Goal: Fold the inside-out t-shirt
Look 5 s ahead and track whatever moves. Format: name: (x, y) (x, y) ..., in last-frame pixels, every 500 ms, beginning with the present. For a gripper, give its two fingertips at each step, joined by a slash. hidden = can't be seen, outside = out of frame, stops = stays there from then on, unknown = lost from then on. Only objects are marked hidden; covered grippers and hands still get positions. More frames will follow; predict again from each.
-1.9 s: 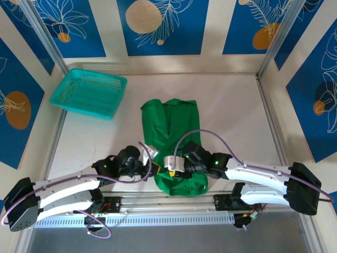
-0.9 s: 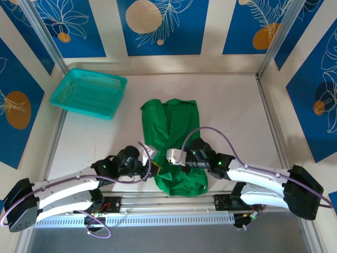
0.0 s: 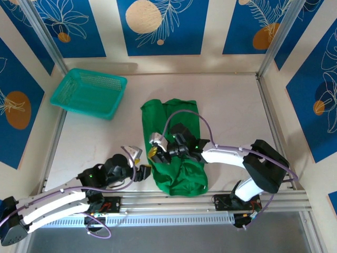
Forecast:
green t-shirt: (174, 147) (174, 147) (174, 147) (174, 147) (174, 147) (173, 148) (173, 148) (173, 149) (172, 150) (169, 149) (161, 132)
robot's left gripper: (140, 160)/(151, 166) (136, 160)/(150, 165) (149, 159)/(162, 162) (155, 162)/(157, 162) (154, 161)/(154, 161) (148, 156)/(148, 156) (148, 158)/(148, 158) (152, 156)/(152, 156) (155, 160)/(155, 160) (151, 159)/(152, 159) (128, 104)/(128, 104)
robot's right gripper: (149, 156)/(150, 154) (159, 161)/(161, 154) (169, 186)/(174, 181) (164, 184)/(170, 179) (163, 185)/(163, 185) (164, 202)/(165, 197) (175, 155)/(186, 149) (181, 132)/(193, 134) (169, 99)/(178, 101) (169, 105)/(170, 105) (207, 80)/(207, 80)

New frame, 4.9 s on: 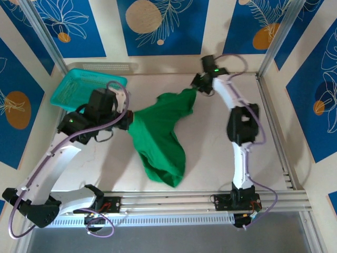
green t-shirt: (161, 134) (161, 126) (159, 130) (158, 134) (157, 133) (155, 130) (152, 128) (152, 129) (150, 138) (148, 141) (148, 141)
robot's left gripper: (131, 116)/(132, 116) (123, 88)/(123, 88) (130, 147)/(130, 147) (140, 155)/(140, 155) (135, 152)/(135, 152) (113, 135)/(113, 135) (102, 95)/(102, 95) (111, 88)/(112, 88) (106, 130)/(106, 130) (94, 140)/(94, 140) (97, 140)/(98, 140)
robot's right gripper: (196, 88)/(196, 89) (216, 95)/(216, 95) (195, 139)/(201, 142) (195, 139)/(205, 141) (188, 135)/(196, 134) (207, 114)/(207, 114) (205, 103)/(205, 103) (201, 117)/(201, 117) (184, 135)/(184, 135) (169, 122)/(170, 124) (173, 128)/(177, 131)

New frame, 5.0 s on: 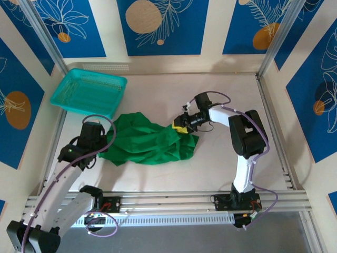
green t-shirt: (148, 141) (148, 141) (147, 140) (152, 131) (153, 133) (158, 117) (161, 127) (163, 137) (165, 145) (165, 143) (172, 137)
robot's left gripper: (97, 140)/(98, 140) (99, 140)/(99, 140) (96, 138)/(96, 138) (91, 109)/(91, 109) (76, 91)/(76, 91) (93, 68)/(93, 68) (65, 75)/(66, 75) (94, 53)/(94, 53) (138, 84)/(146, 90) (129, 84)/(141, 85) (130, 120)/(141, 120)
robot's right gripper: (173, 128)/(177, 131) (172, 135)/(174, 136) (172, 132)/(172, 132) (202, 113)/(202, 113) (232, 108)/(232, 108) (225, 73)/(225, 73) (242, 102)/(242, 102) (236, 84)/(236, 84) (216, 94)/(219, 96) (211, 106)/(216, 110) (207, 124)/(212, 128)

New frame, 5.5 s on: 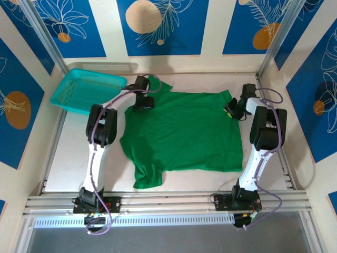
green t-shirt: (181, 131) (180, 127) (180, 126) (181, 125) (182, 124) (182, 124) (182, 124) (182, 124) (182, 125) (181, 128) (181, 131)
robot's left gripper: (141, 106)/(150, 106) (144, 99)/(154, 99) (140, 125)/(149, 125) (128, 146)/(137, 145) (130, 140)/(139, 138) (123, 150)/(133, 147) (129, 172)/(139, 170) (142, 176)/(143, 176) (141, 173)/(141, 173) (124, 174)/(124, 174) (126, 163)/(126, 163)
robot's right gripper: (226, 110)/(229, 114) (228, 100)/(233, 106) (230, 124)/(242, 138) (214, 144)/(223, 155) (229, 134)/(235, 147) (231, 137)/(238, 153) (229, 149)/(236, 165) (230, 154)/(236, 169) (233, 168)/(233, 168) (243, 168)/(243, 168) (250, 156)/(250, 156)

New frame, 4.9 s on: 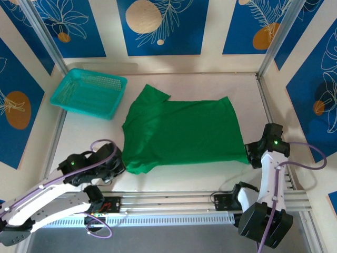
green t-shirt: (180, 131) (183, 128) (183, 127) (183, 126) (184, 128) (184, 128) (184, 128) (183, 128) (183, 128) (179, 131) (172, 137)
robot's left gripper: (123, 168)/(123, 168) (136, 139)/(137, 139) (140, 116)/(143, 116) (128, 127)/(143, 126) (124, 160)/(127, 159) (116, 163)/(116, 163) (134, 141)/(143, 138) (133, 143)/(137, 141) (133, 144)/(136, 142) (128, 148)/(133, 146) (123, 161)/(131, 159)
robot's right gripper: (250, 158)/(250, 158) (248, 149)/(248, 149) (240, 134)/(241, 135) (227, 124)/(234, 136) (228, 145)/(233, 154) (234, 144)/(239, 153) (173, 122)/(182, 123) (162, 123)/(169, 121) (170, 120)/(172, 120) (176, 118)/(182, 119) (211, 145)/(217, 149)

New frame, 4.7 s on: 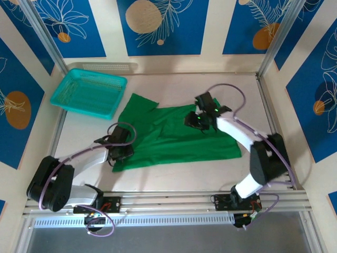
green t-shirt: (174, 135) (170, 138) (168, 140) (170, 141) (174, 144) (174, 144) (174, 144) (174, 144) (174, 144) (174, 144) (174, 141)
robot's left gripper: (123, 154)/(129, 151) (131, 154)/(140, 152) (129, 162)/(136, 160) (127, 163)/(134, 161) (127, 158)/(139, 156) (143, 104)/(156, 103) (132, 101)/(144, 100) (135, 102)/(142, 101) (141, 102)/(141, 102) (137, 93)/(137, 93) (134, 85)/(134, 85)
robot's right gripper: (188, 123)/(194, 124) (219, 154)/(224, 159) (228, 156)/(231, 162) (230, 150)/(231, 153) (243, 152)/(245, 157) (222, 106)/(228, 110) (216, 106)/(222, 109) (216, 107)/(222, 110) (219, 102)/(224, 105) (217, 108)/(217, 108) (223, 102)/(223, 102)

